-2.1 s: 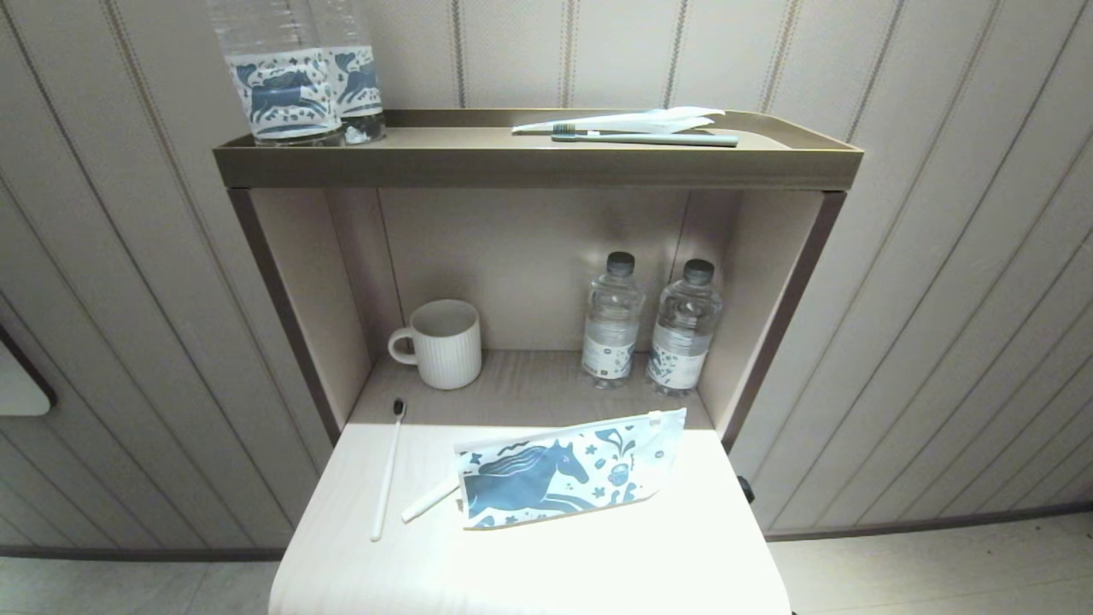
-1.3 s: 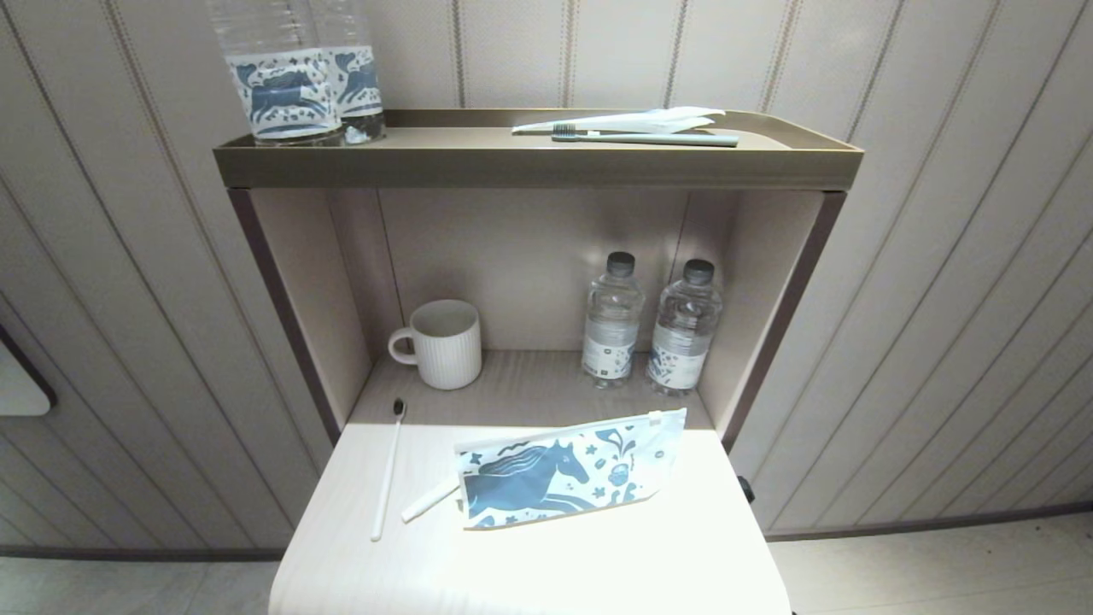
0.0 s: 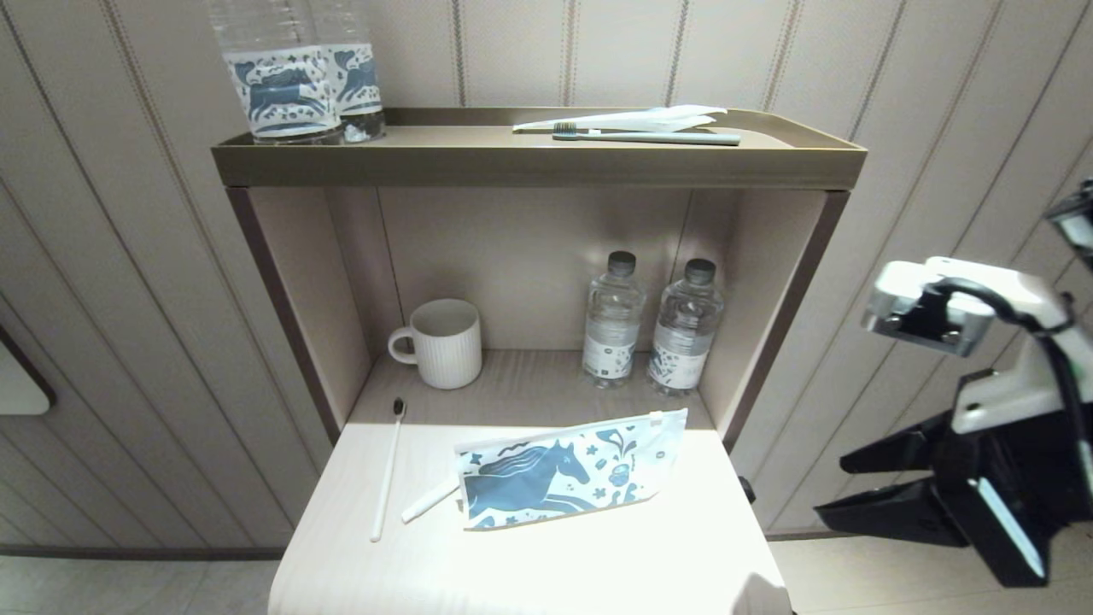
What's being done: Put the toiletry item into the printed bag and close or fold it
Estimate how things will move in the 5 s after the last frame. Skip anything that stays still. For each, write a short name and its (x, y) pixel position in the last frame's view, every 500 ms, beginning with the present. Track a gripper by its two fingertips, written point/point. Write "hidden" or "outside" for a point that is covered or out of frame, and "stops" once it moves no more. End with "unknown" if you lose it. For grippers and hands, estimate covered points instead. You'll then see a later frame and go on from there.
robot's right gripper: (815, 521)/(839, 469) (695, 505)/(732, 431) (676, 478)/(714, 405) (657, 477)/(689, 411) (649, 479)/(680, 417) (639, 515)/(667, 446) (625, 515)/(650, 446) (630, 529)/(653, 461) (628, 532)/(650, 461) (624, 537)/(646, 468) (635, 520)/(645, 485)

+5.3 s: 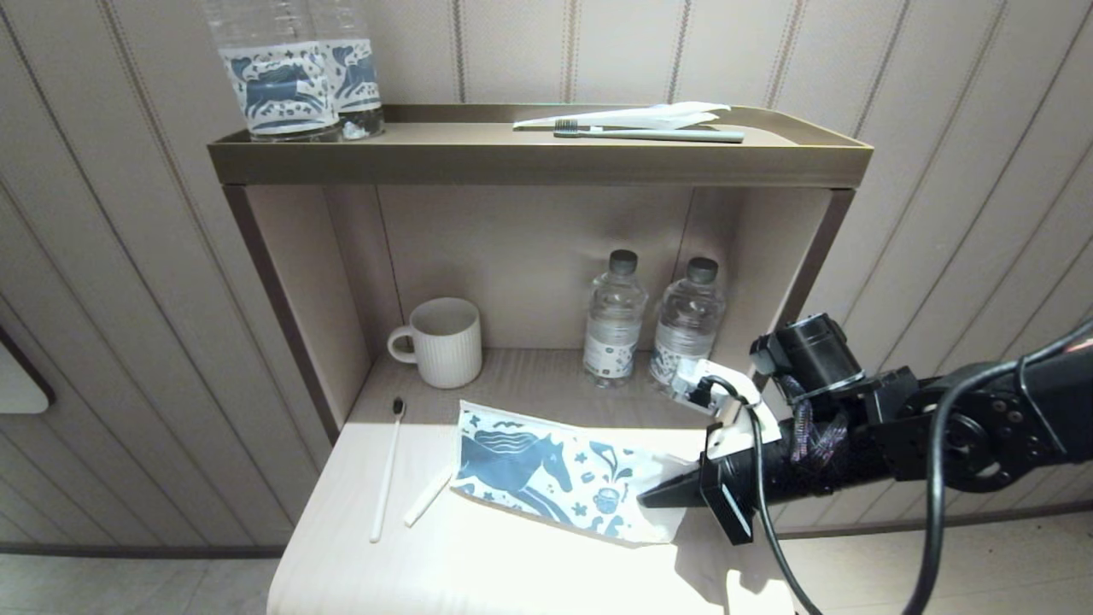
blue horse-print zip bag: (572, 475) (593, 462) (606, 448) (619, 434) (624, 424) (609, 426) (588, 451) (561, 512) (533, 598) (537, 588) (517, 560)
robot's left gripper: outside outside outside outside outside outside outside outside (317, 483)/(315, 489) (566, 492)/(573, 530) (630, 472)/outside
robot's right gripper: (640, 505)/(641, 502) (652, 505)/(652, 502) (689, 505)/(689, 502) (707, 511)/(707, 507) (697, 474)/(697, 471) (684, 473)/(684, 470) (665, 497)/(665, 493) (671, 557)/(671, 551) outside outside outside

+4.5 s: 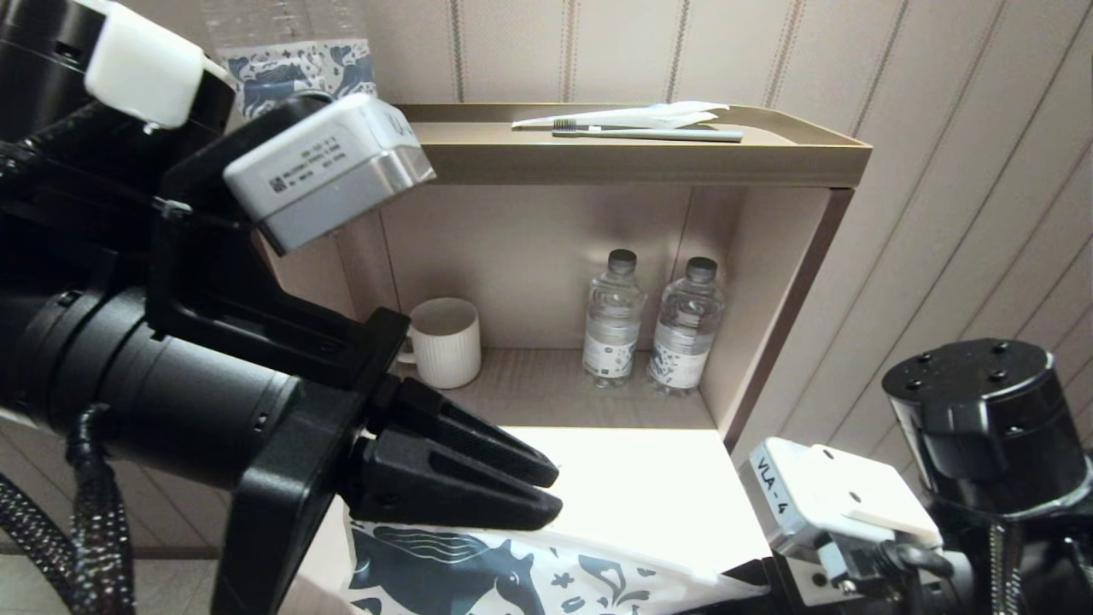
blue horse-print zip bag: (538, 589) (519, 562) (513, 540) (495, 551) (488, 559) (519, 521) (524, 516) stops
robot's left gripper: (564, 494)/(568, 521) (625, 470)/outside (677, 484)/outside (678, 476)/outside (660, 440)/(744, 577) (623, 390)/(711, 521) (646, 413)/(735, 571) (634, 420)/(723, 576) (651, 422)/(746, 580) (660, 420)/(756, 581) (683, 468)/(711, 516)
robot's right gripper: outside outside (635, 601)/(634, 594) (627, 575)/(626, 569) (625, 570)/(625, 564) (624, 568)/(624, 562) (627, 560)/(626, 554) (626, 555)/(625, 550) stops

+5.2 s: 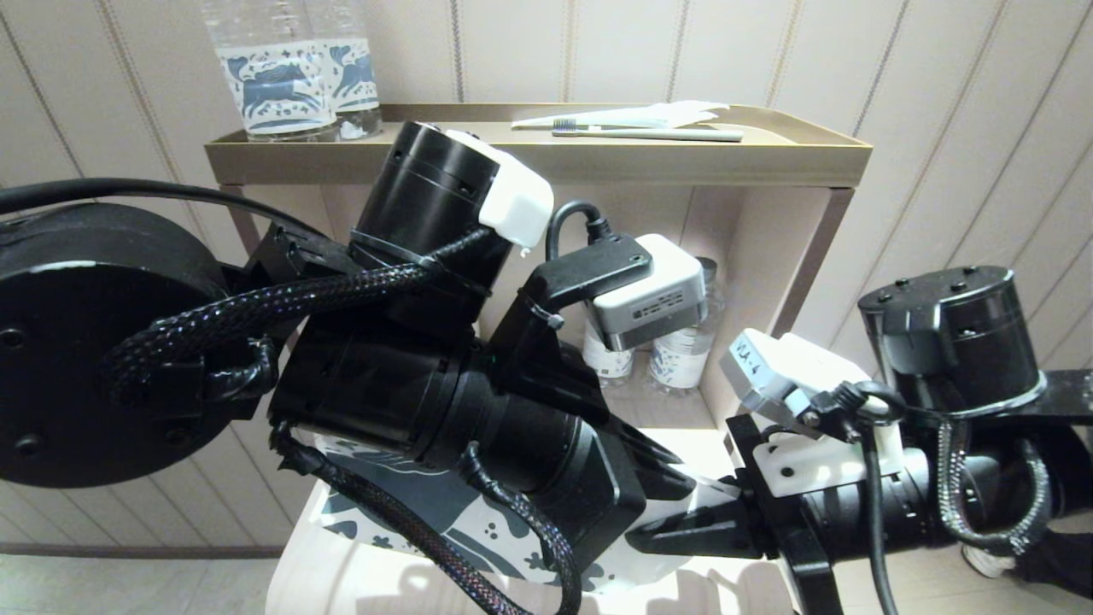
blue horse-print zip bag: (523, 512) (527, 517) (539, 509) (550, 506) (549, 510) (547, 514) (548, 517) (555, 514) (557, 516) (555, 520) (552, 530)
robot's left gripper: (696, 484)/(700, 491) (682, 492)/(686, 499) (613, 457)/(616, 464) (547, 431)/(550, 437) (479, 427)/(481, 433) (398, 422)/(400, 428) (358, 427)/(360, 434) (373, 434)/(384, 478) (388, 451)/(401, 579) (439, 425)/(458, 546) (446, 497)/(448, 506)
robot's right gripper: (625, 547)/(625, 542) (627, 546)/(627, 541) (637, 538)/(636, 532) (649, 537)/(648, 531) (659, 548)/(658, 542) (663, 550)/(662, 543) (663, 552)/(663, 546) (661, 554)/(660, 548) (662, 557)/(661, 551) (660, 570)/(659, 564) (659, 570)/(658, 563)

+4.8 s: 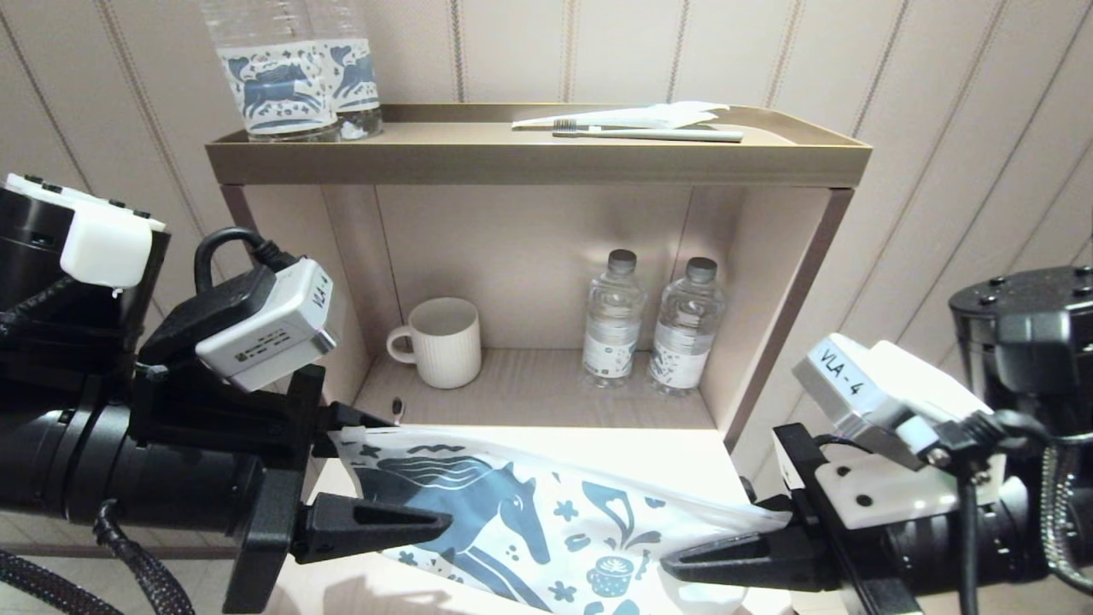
blue horse-print zip bag: (553, 524) (551, 538) (570, 538) (583, 533) (574, 520) (563, 500) (553, 480) (562, 451) (578, 418) (594, 386) (600, 378)
robot's left gripper: (445, 463)/(454, 529) (455, 508)/(456, 518) (524, 531)/(525, 541) (553, 522)/(555, 532) (530, 493)/(544, 540) (483, 468)/(514, 576) (405, 428)/(440, 544) (327, 462)/(366, 567) (269, 563)/(272, 567) (345, 532)/(348, 533) (314, 479)/(378, 500)
robot's right gripper: (660, 571)/(659, 565) (657, 570)/(657, 564) (637, 575)/(636, 568) (628, 561)/(627, 555) (629, 560)/(628, 555) (635, 533)/(635, 528) (641, 518)/(641, 513) (668, 473)/(668, 468) (689, 442)/(688, 438) (695, 432)/(694, 428) (701, 435)/(700, 431)

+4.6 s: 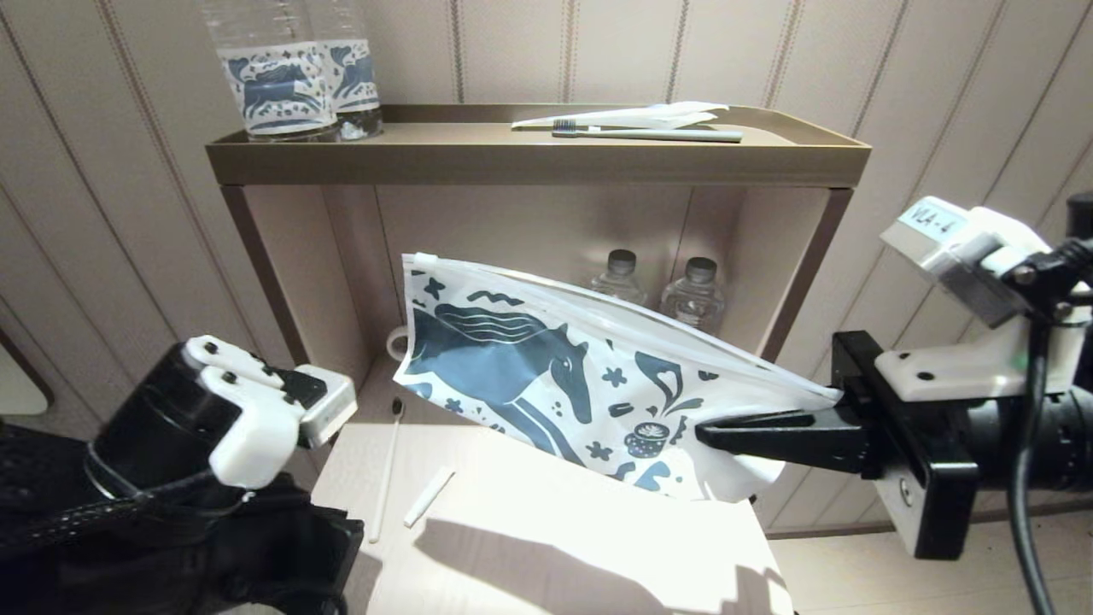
blue horse-print zip bag: (598, 379) (601, 378) (604, 376) (606, 374) (605, 373) (603, 373) (604, 371) (605, 371) (611, 362) (618, 352) (626, 341)
robot's left gripper: (348, 523)/(362, 530) (304, 472)/(375, 494) (339, 465)/(417, 490) (344, 475)/(423, 500) (340, 513)/(422, 533) (338, 524)/(421, 544) (343, 532)/(426, 550) (357, 534)/(413, 545) (357, 538)/(402, 548) (352, 539)/(395, 548) (370, 541)/(376, 542)
robot's right gripper: (696, 436)/(695, 432) (704, 430)/(704, 425) (690, 426)/(690, 422) (686, 428)/(686, 424) (689, 427)/(689, 423) (690, 426)/(691, 422) (690, 426)/(690, 422) (691, 423)/(691, 420) (704, 400)/(704, 397) stops

